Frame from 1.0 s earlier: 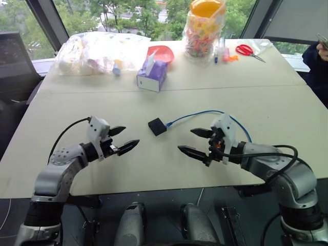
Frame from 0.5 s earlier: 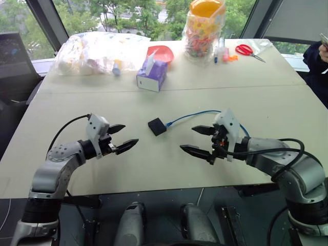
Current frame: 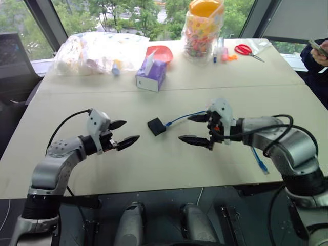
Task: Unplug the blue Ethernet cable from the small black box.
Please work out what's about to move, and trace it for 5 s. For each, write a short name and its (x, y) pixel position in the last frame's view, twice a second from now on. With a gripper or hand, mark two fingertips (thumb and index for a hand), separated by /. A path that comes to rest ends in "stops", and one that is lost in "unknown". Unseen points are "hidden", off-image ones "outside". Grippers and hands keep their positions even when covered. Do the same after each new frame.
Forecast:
small black box: (157, 127) (157, 127) (157, 127) (152, 120) (151, 108) (147, 110) (146, 116) (142, 119) (144, 117) (145, 118) (146, 119)
blue Ethernet cable: (229, 116) (229, 116) (229, 116) (225, 121) (223, 119) (220, 123) (219, 127) (217, 127) (219, 129) stops
left gripper: (127, 121)/(140, 136) (129, 120)/(142, 135) (127, 122)/(141, 137) (126, 122)/(140, 137) (136, 114)/(147, 125) (143, 112)/(150, 120) (146, 117)/(149, 122) (145, 120)/(148, 124) (147, 118)/(149, 123) (148, 119)/(150, 124) (148, 120)/(151, 125)
right gripper: (187, 118)/(178, 137) (172, 111)/(169, 129) (170, 116)/(168, 134) (164, 123)/(163, 127) (163, 111)/(164, 115) (161, 110)/(162, 115) (160, 115)/(160, 121) (162, 112)/(159, 140) (161, 117)/(158, 127) (158, 119)/(156, 126) (158, 121)/(156, 129)
human hand on the left: (314, 50)/(323, 57) (310, 54)/(320, 59) (304, 55)/(315, 61) (308, 53)/(317, 61) (307, 55)/(317, 62) (307, 56)/(317, 63) stops
human hand on the right: (321, 46)/(326, 53) (321, 49)/(326, 55) (313, 50)/(320, 57) (315, 49)/(323, 57) (314, 51)/(322, 58) stops

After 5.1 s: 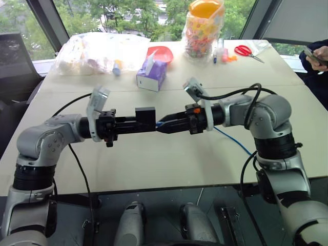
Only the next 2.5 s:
small black box: (146, 119) (146, 120) (141, 121) (148, 121) (157, 122) (162, 124)
blue Ethernet cable: (220, 131) (220, 134) (232, 131) (234, 128) (236, 125) (237, 123)
left gripper: (149, 120)/(151, 126) (148, 120)/(150, 126) (143, 121)/(146, 127) (150, 122)/(152, 127) (157, 122)/(160, 126) (161, 124)/(165, 128)
right gripper: (158, 121)/(156, 130) (159, 123)/(156, 128) (175, 119)/(173, 122) (186, 113)/(179, 117) (198, 108)/(186, 115) (207, 109)/(191, 118)

